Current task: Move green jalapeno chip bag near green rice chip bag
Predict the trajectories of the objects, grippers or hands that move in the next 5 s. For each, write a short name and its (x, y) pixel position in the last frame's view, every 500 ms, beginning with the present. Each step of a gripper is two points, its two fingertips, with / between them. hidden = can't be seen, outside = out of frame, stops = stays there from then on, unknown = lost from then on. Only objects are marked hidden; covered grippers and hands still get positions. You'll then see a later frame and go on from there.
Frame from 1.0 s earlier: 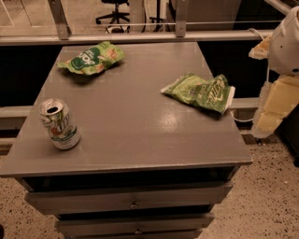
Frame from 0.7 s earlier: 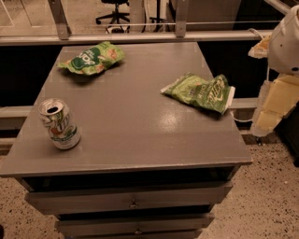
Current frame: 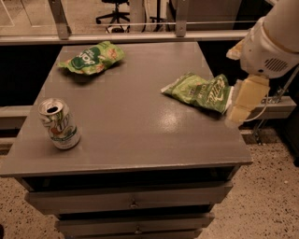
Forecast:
green jalapeno chip bag: (200, 93) (200, 93) (200, 93) (200, 93) (199, 88) (195, 80) (192, 72) (178, 68) (154, 58) (140, 59) (135, 59)
robot gripper with yellow fingers: (231, 125)/(228, 55) (210, 115)/(216, 57) (200, 108)/(213, 62) (195, 98)/(202, 81) (191, 87)/(194, 81) (187, 76)/(190, 72) (185, 67)/(187, 64) (171, 63)/(174, 60) (148, 54)/(150, 50) (135, 54)/(137, 51) (130, 55)/(132, 51)

